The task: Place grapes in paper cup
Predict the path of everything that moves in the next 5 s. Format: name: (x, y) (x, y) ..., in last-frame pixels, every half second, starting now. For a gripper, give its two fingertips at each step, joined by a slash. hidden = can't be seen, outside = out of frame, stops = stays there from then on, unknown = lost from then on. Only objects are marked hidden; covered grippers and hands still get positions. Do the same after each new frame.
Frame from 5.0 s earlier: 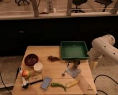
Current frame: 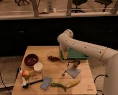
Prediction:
robot's right gripper: (65, 59)/(61, 48) (62, 59)/(58, 48) (60, 59)/(56, 50) (59, 60)/(54, 51) (58, 61)/(53, 52) (57, 62)/(53, 53) (58, 62)/(53, 53) (58, 63)/(53, 54) (58, 63)/(53, 54) stops

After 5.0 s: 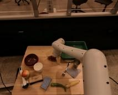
bunch of red grapes: (53, 59) (52, 59) (51, 59) (49, 60) (48, 60) (47, 60) (45, 61) (44, 61) (42, 61) (41, 62) (39, 62)
white paper cup: (38, 67) (38, 67) (38, 68) (38, 68) (38, 68) (38, 68) (37, 68) (37, 68) (37, 69) (37, 69) (35, 70)
robot's right gripper: (58, 64)/(53, 55) (58, 64)/(53, 56) (57, 62)/(54, 58) (56, 61)/(55, 59) (56, 59)/(56, 58) (55, 58)/(55, 57) (51, 57)/(51, 57) (47, 58)/(47, 57) (44, 59)/(43, 58) (42, 59)/(41, 59) (41, 60)/(40, 59)

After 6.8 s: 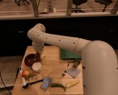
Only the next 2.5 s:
bunch of red grapes: (38, 57) (37, 57) (36, 58) (36, 60) (36, 63) (36, 64)
robot's right gripper: (39, 54)/(38, 54) (38, 54)/(37, 54) (37, 55)/(36, 55) (36, 57)/(35, 57) (36, 61)/(35, 60) (36, 63)/(35, 63)

